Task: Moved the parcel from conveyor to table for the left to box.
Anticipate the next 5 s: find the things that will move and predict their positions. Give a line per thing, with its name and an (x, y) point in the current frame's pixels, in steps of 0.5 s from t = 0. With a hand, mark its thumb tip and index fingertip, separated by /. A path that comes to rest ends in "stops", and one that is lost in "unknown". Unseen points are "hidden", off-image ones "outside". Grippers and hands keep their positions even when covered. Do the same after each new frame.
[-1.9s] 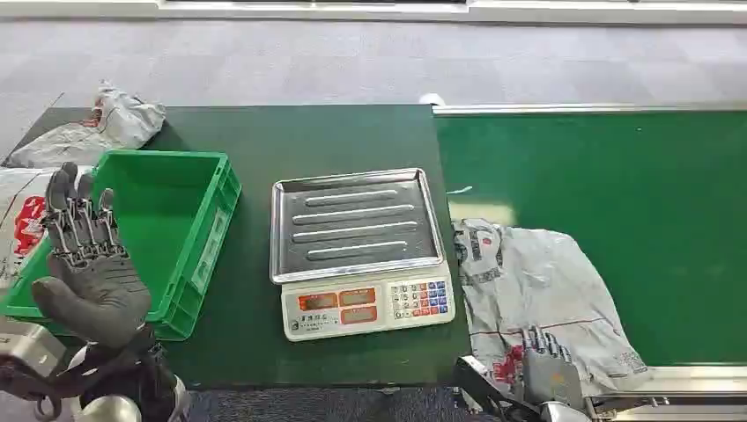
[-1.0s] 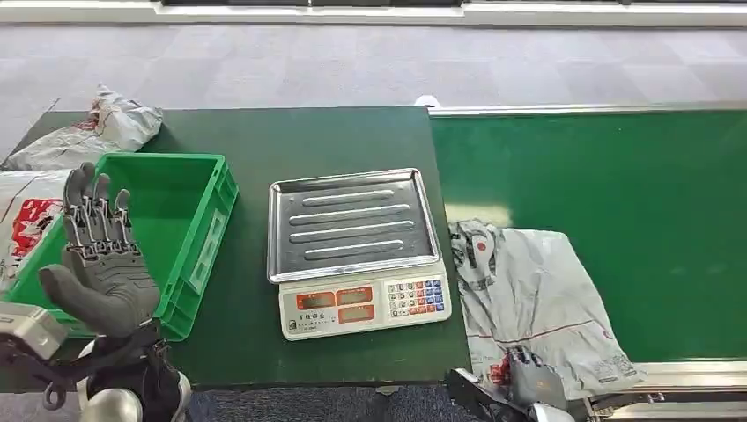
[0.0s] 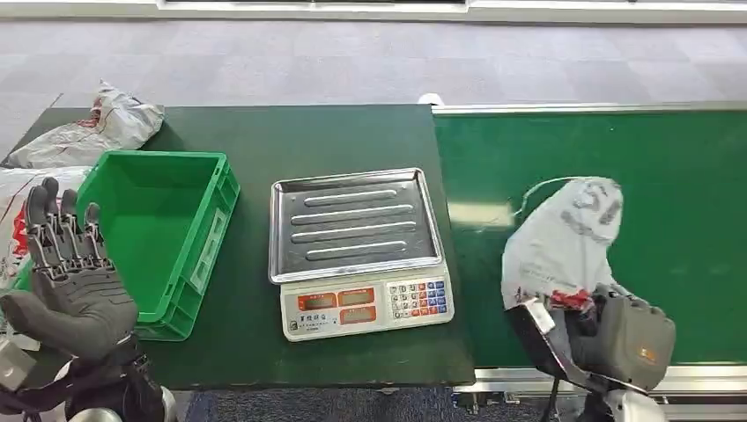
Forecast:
large grey plastic mailer parcel: (566, 280) (616, 224) (482, 197) (414, 192) (389, 194) (366, 195) (357, 203) (364, 214) (362, 226) (365, 248) (368, 247)
small white mailer parcel with red print: hidden hidden hidden hidden hidden hidden (745, 249) (743, 259) (742, 270) (741, 280) (740, 287)
left robot hand: (6, 300)/(36, 190) (4, 290)/(33, 183) (15, 279)/(45, 172) (20, 269)/(51, 164) (19, 266)/(51, 162) (11, 272)/(38, 163) (0, 278)/(18, 162) (0, 282)/(11, 158) (0, 303)/(0, 160) (0, 315)/(0, 187) (0, 321)/(0, 216)
right robot hand: (574, 312)/(600, 293) (593, 237)/(628, 216) (471, 219)/(483, 193) (391, 216)/(395, 189) (348, 210)/(347, 183) (312, 204)/(305, 178) (292, 220)/(283, 191) (297, 240)/(283, 197) (302, 234)/(299, 162) (344, 192)/(351, 122) (483, 197)/(539, 90)

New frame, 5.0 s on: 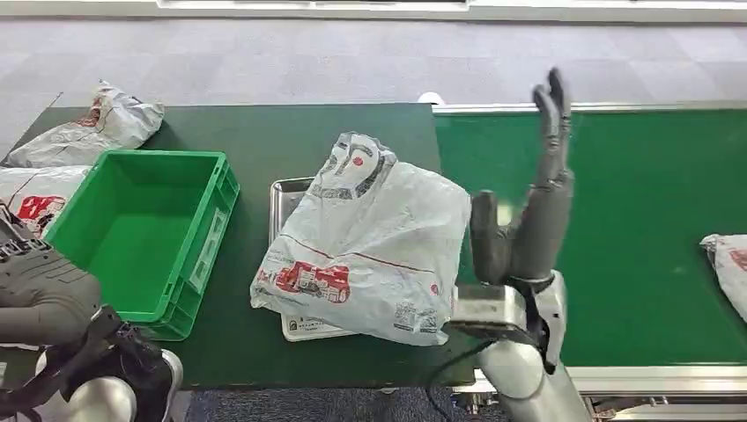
large grey plastic mailer parcel: (368, 247) (366, 246) (366, 246) (366, 246) (366, 246) (369, 247) (355, 245) (331, 246) (328, 246) (324, 246) (320, 246)
small white mailer parcel with red print: (740, 287) (738, 293) (734, 296) (730, 299) (726, 302) (720, 304) (713, 304) (706, 305) (698, 308) (691, 310) (683, 312)
left robot hand: (0, 321)/(0, 216) (219, 247)/(162, 128) (282, 233)/(256, 132) (339, 235)/(340, 167) (392, 248)/(420, 223) (391, 277)/(423, 269) (379, 270)/(397, 268) (369, 259)/(378, 251) (361, 262)/(376, 244) (352, 265)/(373, 237) (344, 268)/(371, 230)
right robot hand: (483, 197)/(539, 90) (595, 298)/(745, 251) (604, 272)/(745, 246) (586, 251)/(729, 226) (549, 235)/(700, 194) (532, 235)/(678, 189) (518, 237)/(654, 185) (516, 235)/(650, 187) (524, 241)/(659, 194) (531, 246)/(669, 201) (539, 251)/(678, 209)

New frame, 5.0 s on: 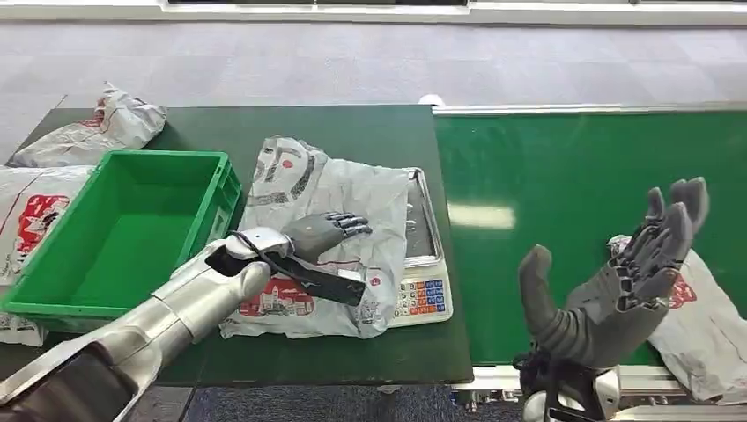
large grey plastic mailer parcel: (320, 246) (317, 247) (304, 245) (273, 225) (228, 183) (155, 159) (145, 169) (134, 179) (126, 188) (124, 194) (123, 200)
small white mailer parcel with red print: (683, 312) (675, 313) (666, 313) (656, 312) (645, 312) (634, 311) (623, 311) (612, 311) (601, 311) (590, 311) (579, 310)
left robot hand: (344, 268)/(371, 230) (338, 260)/(357, 233) (326, 255)/(338, 232) (306, 244)/(308, 211) (267, 214)/(262, 177) (208, 188)/(189, 154) (155, 187)/(127, 168) (103, 186)/(66, 181) (55, 193)/(16, 197) (28, 229)/(8, 218) (0, 266)/(0, 239)
right robot hand: (539, 251)/(678, 209) (539, 248)/(680, 202) (540, 252)/(681, 206) (546, 269)/(691, 229) (558, 283)/(703, 247) (563, 287)/(709, 252) (563, 287)/(708, 252) (564, 287)/(707, 252) (568, 287)/(710, 253) (586, 291)/(728, 259) (603, 294)/(745, 266)

